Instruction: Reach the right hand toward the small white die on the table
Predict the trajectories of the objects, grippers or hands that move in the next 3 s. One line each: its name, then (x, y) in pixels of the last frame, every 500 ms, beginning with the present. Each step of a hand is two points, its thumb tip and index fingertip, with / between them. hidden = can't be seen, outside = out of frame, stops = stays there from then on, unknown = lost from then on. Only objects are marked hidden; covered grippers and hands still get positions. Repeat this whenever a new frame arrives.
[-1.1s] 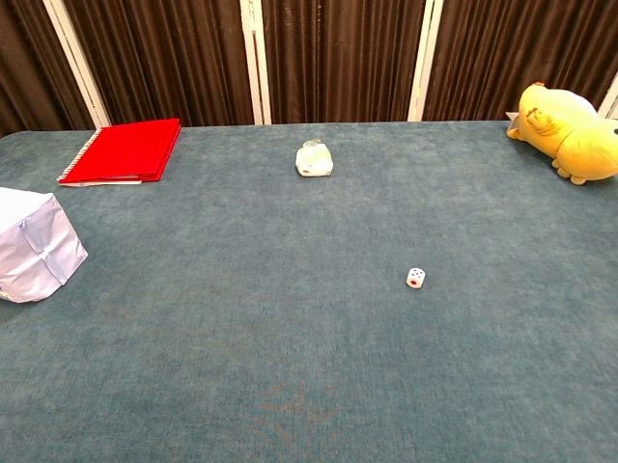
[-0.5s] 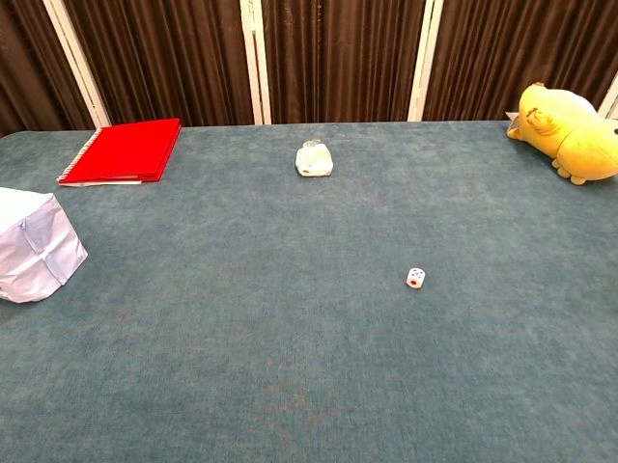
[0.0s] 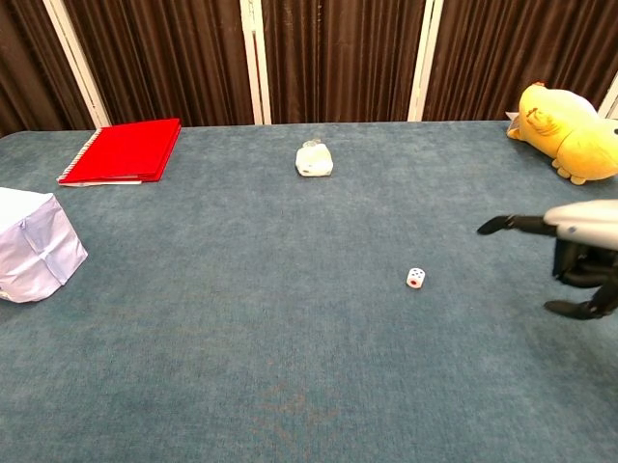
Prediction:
white and black robot hand: (546, 306)/(479, 231) (508, 328)/(443, 257) (473, 338)/(407, 268) (466, 342)/(403, 276) (475, 338)/(412, 273) (482, 364)/(414, 301) (485, 368)/(408, 299)

